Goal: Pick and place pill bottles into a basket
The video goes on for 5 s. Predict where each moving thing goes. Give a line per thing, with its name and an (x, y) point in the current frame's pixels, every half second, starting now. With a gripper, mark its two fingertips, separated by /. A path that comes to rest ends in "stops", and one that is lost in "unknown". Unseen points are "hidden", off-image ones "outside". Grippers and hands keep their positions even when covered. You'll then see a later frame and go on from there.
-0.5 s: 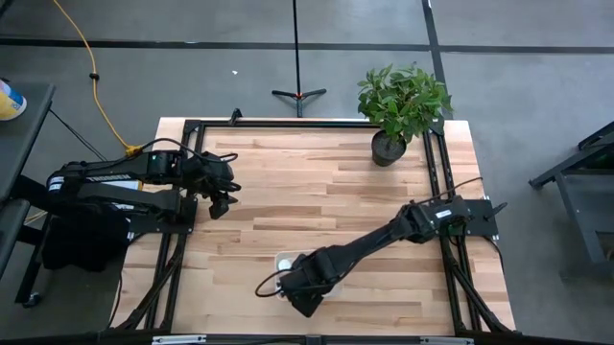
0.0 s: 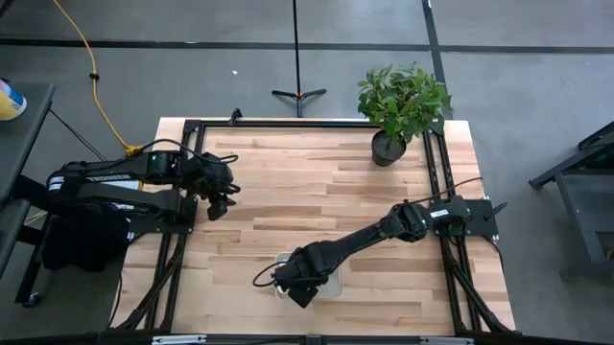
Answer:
robot's left gripper: (233, 192)/(236, 204) (231, 194)/(234, 205) (231, 194)/(234, 205) (231, 194)/(234, 205) (233, 193)/(236, 205) (244, 186)/(245, 198) (237, 180)/(237, 190) (226, 180)/(220, 194) (227, 190)/(220, 203) (220, 188)/(214, 202) (224, 188)/(219, 203)
robot's right gripper: (314, 288)/(323, 277) (313, 293)/(325, 277) (314, 293)/(325, 276) (309, 279)/(320, 261) (306, 244)/(315, 223) (318, 218)/(324, 195) (339, 202)/(344, 176) (352, 182)/(363, 159) (388, 180)/(387, 160) (384, 173)/(387, 156) (376, 182)/(377, 167)

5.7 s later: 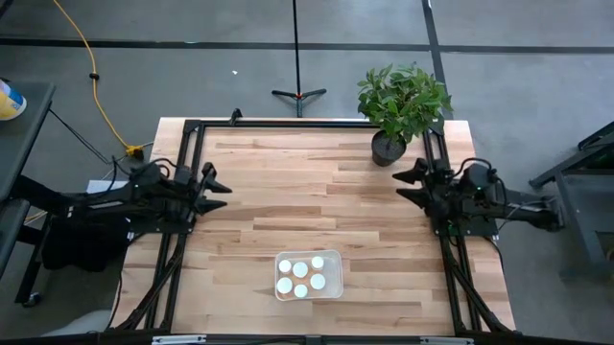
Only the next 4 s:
robot's left gripper: (232, 191)/(226, 204) (238, 190)/(233, 202) (238, 190)/(234, 203) (237, 193)/(233, 208) (238, 197)/(233, 212) (242, 198)/(238, 212) stops
robot's right gripper: (395, 190)/(391, 176) (390, 189)/(389, 176) (391, 189)/(390, 174) (392, 201)/(388, 183) (392, 212)/(386, 193) (388, 209)/(383, 191) stops

